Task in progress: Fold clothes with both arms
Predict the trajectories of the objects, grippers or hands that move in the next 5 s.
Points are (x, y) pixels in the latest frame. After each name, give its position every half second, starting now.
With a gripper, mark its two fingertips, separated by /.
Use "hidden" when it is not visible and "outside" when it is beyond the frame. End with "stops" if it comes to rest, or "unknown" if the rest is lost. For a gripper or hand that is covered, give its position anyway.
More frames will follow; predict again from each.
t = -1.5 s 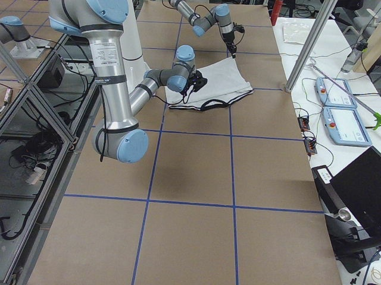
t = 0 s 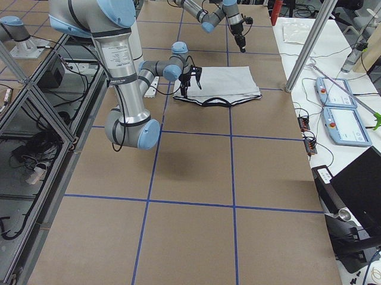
robot's right gripper: (189, 87)/(186, 97) (189, 88)/(190, 97) (188, 90)/(192, 98) (188, 93)/(192, 100) (189, 99)/(195, 105) (191, 102)/(197, 108) (198, 94)/(204, 101) (204, 91)/(209, 97) (210, 95)/(216, 101) (222, 101)/(229, 108) (229, 97)/(235, 104)

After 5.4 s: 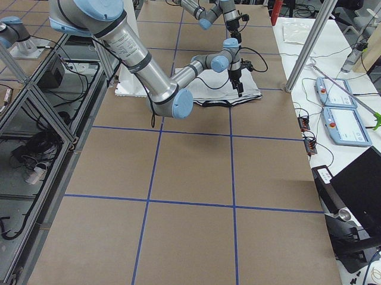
robot's right gripper: (235, 90)/(240, 97) (239, 89)/(244, 96) (241, 96)/(246, 103) (247, 99)/(253, 106) (235, 92)/(237, 102) (215, 87)/(210, 97) (198, 88)/(189, 97) (189, 89)/(179, 97) (187, 91)/(177, 98) (185, 92)/(175, 99) (184, 94)/(174, 101)

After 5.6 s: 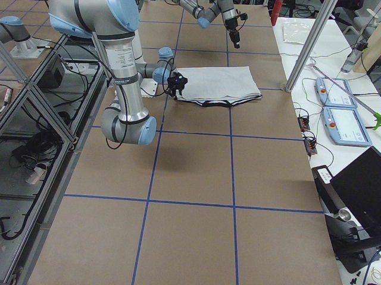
grey T-shirt with black trim: (217, 85) (217, 85) (217, 85) (217, 85) (217, 85) (217, 85) (217, 85) (217, 85) (216, 85) (214, 85) (207, 85)
robot's left gripper: (236, 49)/(238, 49) (235, 48)/(237, 48) (231, 48)/(233, 48) (206, 53)/(209, 53) (186, 62)/(189, 63) (177, 66)/(181, 68) (176, 67)/(179, 69) (175, 69)/(177, 70) (177, 70)/(177, 70) (176, 64)/(176, 64) (174, 56)/(174, 56)
robot's right gripper: (182, 95)/(176, 99) (180, 95)/(180, 96) (180, 91)/(180, 92) (180, 91)/(179, 92) (180, 91)/(179, 92) (180, 91)/(179, 92) (180, 91)/(179, 91) (180, 91)/(179, 91) (180, 91)/(179, 91) (175, 90)/(174, 90) (170, 85)/(169, 85)

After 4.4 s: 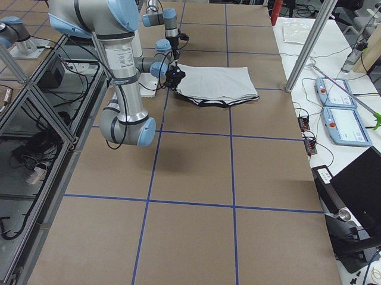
grey T-shirt with black trim: (215, 85) (207, 85) (210, 85) (214, 86) (218, 86) (221, 87) (223, 88) stops
robot's left gripper: (176, 65)/(176, 65) (173, 56)/(174, 56) (184, 52)/(184, 52) (200, 53)/(200, 53) (212, 54)/(212, 54) (224, 56)/(224, 56) (238, 59)/(238, 59) (249, 55)/(251, 55) (247, 54)/(249, 55) (246, 54)/(246, 54) (246, 49)/(246, 49)
robot's right gripper: (176, 90)/(175, 90) (169, 85)/(169, 86) (182, 81)/(181, 82) (202, 80)/(201, 80) (220, 79)/(220, 79) (232, 81)/(231, 82) (238, 86)/(236, 87) (251, 84)/(243, 92) (251, 83)/(242, 93) (238, 79)/(231, 88) (224, 83)/(223, 85)

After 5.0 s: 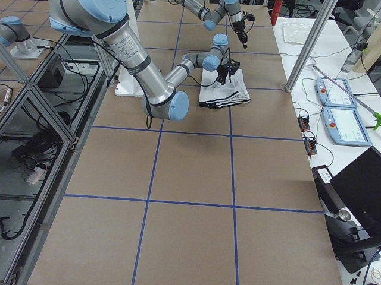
grey T-shirt with black trim: (224, 88) (224, 88) (224, 88) (224, 88) (224, 88) (224, 88) (229, 88) stops
robot's left gripper: (246, 49)/(246, 49) (246, 48)/(246, 48) (245, 47)/(245, 47) (244, 47)/(244, 47) (244, 47)/(244, 47) (244, 47)/(244, 47) (244, 47)/(244, 47) (243, 47)/(243, 47) (242, 47)/(242, 47) (240, 40)/(240, 40) (238, 24)/(237, 26)
robot's right gripper: (224, 83)/(223, 85) (228, 86)/(228, 86) (243, 85)/(243, 85) (249, 79)/(249, 79) (235, 86)/(235, 86) (229, 92)/(229, 92) (241, 92)/(241, 92) (254, 90)/(254, 90) (260, 99)/(260, 99) (253, 118)/(253, 118) (238, 128)/(238, 135)

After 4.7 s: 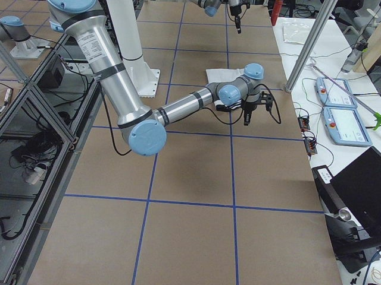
robot's left gripper: (240, 34)/(239, 35) (238, 13)/(236, 17) outside/(228, 4) outside stops
robot's right gripper: (247, 123)/(247, 124) (233, 133)/(234, 146) (220, 153)/(221, 172) (203, 165)/(204, 185) (202, 167)/(202, 187) (205, 168)/(205, 188) (208, 171)/(209, 190) (211, 170)/(212, 189) (214, 168)/(215, 187) stops

